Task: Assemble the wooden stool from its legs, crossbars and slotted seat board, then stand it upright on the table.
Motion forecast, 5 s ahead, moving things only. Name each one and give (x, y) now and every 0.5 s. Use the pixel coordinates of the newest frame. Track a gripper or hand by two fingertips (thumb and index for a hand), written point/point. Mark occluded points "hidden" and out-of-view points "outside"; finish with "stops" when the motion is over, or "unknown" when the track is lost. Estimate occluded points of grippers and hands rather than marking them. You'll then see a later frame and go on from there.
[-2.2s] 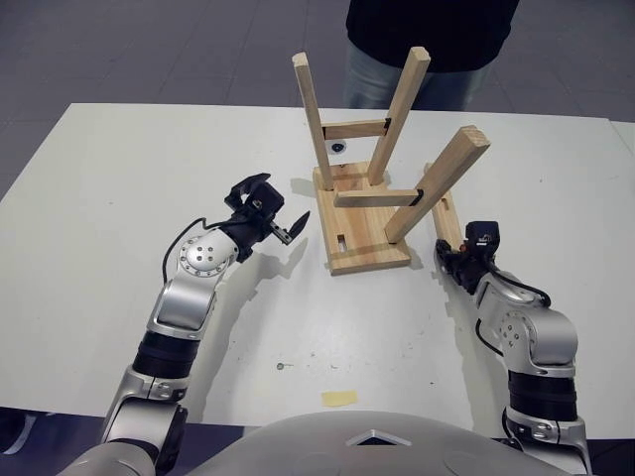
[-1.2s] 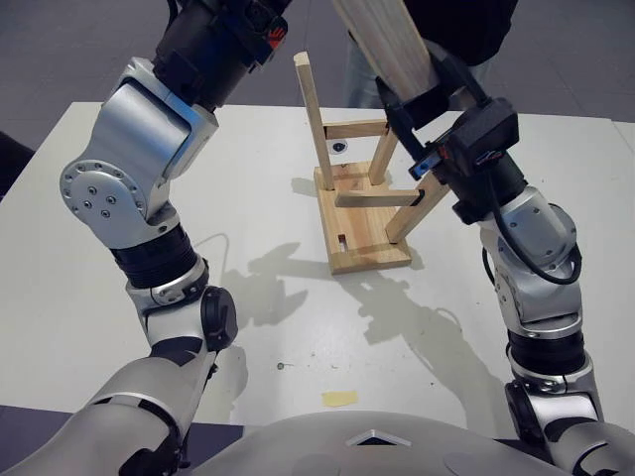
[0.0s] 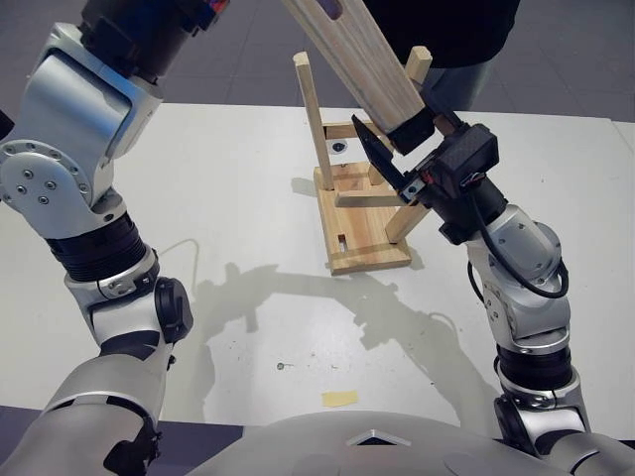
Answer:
wooden stool: (375, 180) (375, 180) (360, 180) (346, 182) (344, 183) (344, 183) (347, 183) (347, 183) (346, 180) (340, 173) (341, 171)
slotted wooden leg: (339, 35) hidden (190, 47) (195, 66) (216, 96) (235, 128) (246, 155) (252, 164) (258, 162) (255, 158) (261, 156)
left gripper: (233, 0)/(273, 0) outside (149, 0)/(177, 0) (157, 0)/(183, 0) (187, 32)/(213, 31) (210, 71)/(235, 70) (216, 102)/(240, 102) (226, 112)/(249, 113) (238, 111)/(261, 112) (237, 108)/(259, 110) (244, 108)/(267, 109)
right gripper: (352, 115)/(415, 85) (461, 0)/(541, 0) (443, 96)/(512, 86) (420, 118)/(455, 85) (384, 177)/(409, 143) (357, 220)/(380, 191) (354, 216)/(377, 191) (352, 211)/(376, 188) (347, 206)/(372, 183) (337, 198)/(363, 175) (337, 192)/(364, 171)
middle human hand: outside outside outside outside outside outside outside outside outside (35, 79)/(39, 90) (114, 35)/(118, 46)

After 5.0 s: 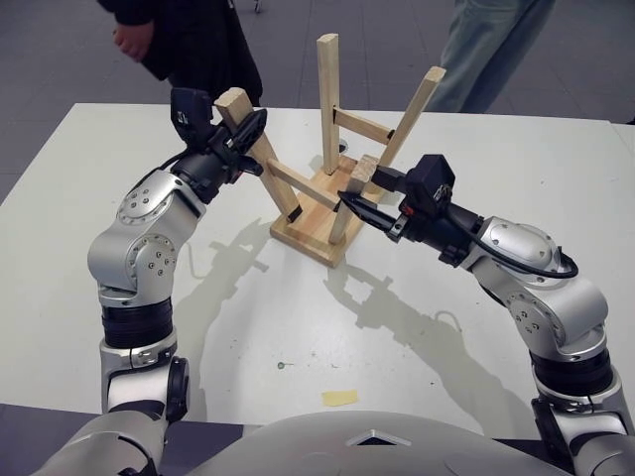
wooden stool: (341, 171) (353, 169) (370, 180) (400, 199) (413, 204) (411, 207) (399, 200) (389, 192) (392, 194) (401, 200) (379, 200)
slotted wooden leg: (261, 156) (276, 156) (286, 162) (324, 167) (334, 173) (330, 185) (324, 181) (312, 171) (314, 174) (324, 188) (300, 186)
left gripper: (244, 108)/(267, 109) (264, 108)/(286, 111) (279, 117)/(300, 121) (331, 125)/(350, 133) (342, 132)/(361, 141) (334, 146)/(353, 155) (325, 143)/(346, 153) (282, 115)/(317, 128) (233, 15)/(294, 18) (279, 63)/(346, 70) (196, 32)/(260, 23)
right gripper: (337, 192)/(364, 171) (344, 200)/(372, 172) (437, 0)/(476, 0) (390, 79)/(406, 64) (337, 202)/(360, 171) (362, 175)/(386, 146) (478, 0)/(521, 0) (549, 0)/(603, 0) (545, 0)/(596, 0) (481, 0)/(521, 0) outside
human hand on the left: outside outside outside outside outside outside outside outside outside (268, 12)/(259, 19) (297, 4)/(290, 11)
middle human hand: (114, 35)/(118, 46) (187, 10)/(192, 21) (280, 40)/(285, 50) (272, 14)/(277, 26) (281, 8)/(286, 19) (286, 9)/(291, 20) (270, 6)/(275, 16) (259, 4)/(264, 12) (287, 8)/(290, 16) (429, 22)/(434, 30) (466, 51)/(463, 69)

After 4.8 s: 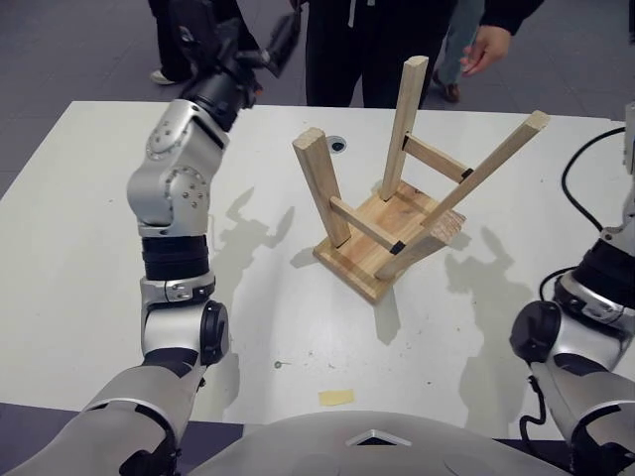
wooden stool: (400, 198) (347, 203) (309, 216) (313, 214) (318, 211) (333, 209) (342, 208) (343, 208) (344, 208) (344, 207) (345, 202)
slotted wooden leg: (321, 185) (269, 186) (223, 178) (229, 176) (234, 174) (268, 160) (289, 151) (289, 151) (289, 151) (289, 151) hidden
left gripper: (236, 19)/(299, 10) (136, 53)/(201, 43) (107, 107)/(170, 124) (166, 145)/(216, 170) (225, 183)/(262, 217) (263, 188)/(290, 222) (237, 201)/(262, 239) (231, 220)/(253, 259) (260, 230)/(276, 264) (284, 233)/(295, 260) (290, 211)/(299, 222)
right gripper: outside (485, 97)/(539, 85) (463, 161)/(507, 137) (424, 210)/(459, 177) (384, 259)/(411, 217) (375, 280)/(400, 237) (385, 279)/(410, 238) (388, 277)/(410, 241) (386, 276)/(405, 248) (387, 268)/(402, 249) (400, 232)/(408, 227)
human hand on the left: (301, 4)/(296, 11) (293, 3)/(283, 12) (290, 6)/(278, 16) outside outside outside outside outside outside (52, 6)/(42, 12) outside
middle human hand: (465, 58)/(463, 74) (467, 42)/(462, 60) (452, 52)/(449, 69) (437, 54)/(434, 71) (421, 57)/(420, 72) (372, 36)/(373, 50) (282, 37)/(286, 48) (220, 37)/(227, 47) (184, 22)/(193, 30) (150, 17)/(159, 25) (120, 53)/(123, 63)

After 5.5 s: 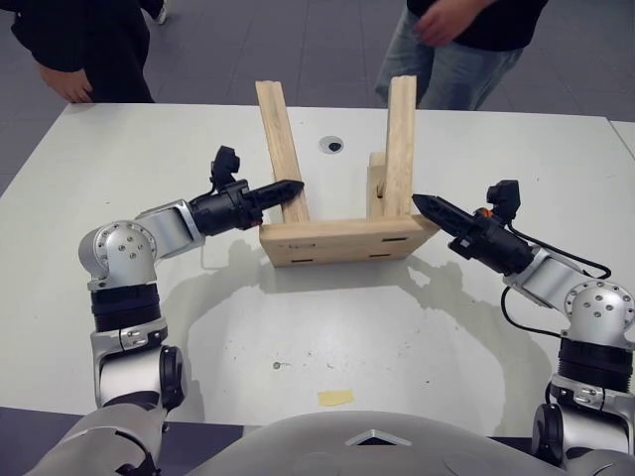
wooden stool: (345, 196) (344, 198) (343, 200) (347, 177) (350, 150) (341, 134) (333, 117) (327, 107) stops
left gripper: (296, 188)/(304, 184) (239, 155)/(259, 174) (272, 207)/(288, 242) (278, 194)/(288, 209) (264, 161)/(274, 153) (218, 133)/(250, 126) (172, 104)/(226, 99) (151, 92)/(218, 88) (170, 103)/(236, 100) (182, 114)/(248, 111) (169, 119)/(239, 113)
right gripper: (413, 195)/(415, 205) (415, 250)/(434, 220) (395, 265)/(411, 234) (414, 219)/(422, 210) (441, 170)/(447, 182) (457, 161)/(485, 177) (473, 151)/(523, 173) (491, 142)/(556, 166) (513, 134)/(581, 155) (524, 128)/(595, 145) (491, 131)/(561, 142)
middle human hand: (89, 89)/(87, 101) (69, 55)/(72, 80) (78, 64)/(96, 88) outside outside outside outside outside outside outside outside
human hand on the right: (416, 27)/(420, 39) (466, 47)/(467, 58) (471, 63)/(471, 71) (472, 66)/(470, 75) (473, 68)/(471, 76) (472, 68)/(470, 77) (471, 68)/(469, 77) (470, 68)/(469, 77) (471, 67)/(470, 76) (469, 67)/(468, 76) (459, 68)/(457, 77)

